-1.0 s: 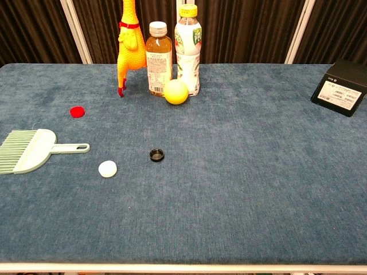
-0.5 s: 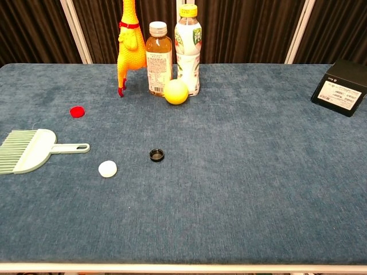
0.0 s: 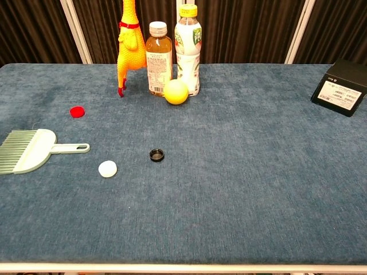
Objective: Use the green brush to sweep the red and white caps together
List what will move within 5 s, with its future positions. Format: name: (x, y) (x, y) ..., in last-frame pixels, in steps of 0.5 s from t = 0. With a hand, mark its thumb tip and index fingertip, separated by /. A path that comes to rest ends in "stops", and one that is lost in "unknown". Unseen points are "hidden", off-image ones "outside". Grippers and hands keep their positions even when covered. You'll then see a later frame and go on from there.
green brush: (32, 151) (32, 151) (32, 151) (31, 151) (29, 153) (26, 139) (28, 111) (50, 99) (78, 105) (106, 114) (128, 119)
red bottle cap: (77, 112) (77, 112) (77, 112) (77, 112) (77, 112) (77, 112) (77, 112) (77, 112) hidden hidden (136, 127)
five-fingered robot hand: outside (48, 135)/(64, 104) (59, 149)/(72, 126) (65, 156)/(75, 141) (63, 155)/(72, 142) (59, 139)/(66, 124) (58, 105)/(63, 90) (74, 86)/(78, 73) (100, 90)/(102, 79) (128, 101)/(132, 88) (147, 109)/(156, 94)

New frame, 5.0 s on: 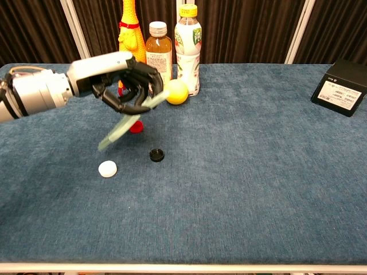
green brush: (130, 119) (140, 119) (143, 135) (131, 126) (103, 122) (86, 144) (113, 158) (140, 147) (143, 123) (106, 110) (60, 133)
red bottle cap: (136, 127) hidden (149, 147) (150, 149) stops
white bottle cap: (107, 169) (107, 169) (106, 172) (104, 178) (103, 181) (103, 181) (109, 180) (135, 175) (146, 171) (150, 169) (150, 169)
five-fingered robot hand: (148, 109)/(158, 95) (162, 108)/(170, 96) (166, 125)/(176, 113) (149, 112)/(158, 98) (122, 102)/(127, 88) (109, 121)/(111, 107) (133, 133)/(134, 118) (161, 123)/(160, 109) (163, 97)/(163, 84) (128, 95)/(130, 79) (91, 129)/(99, 116)

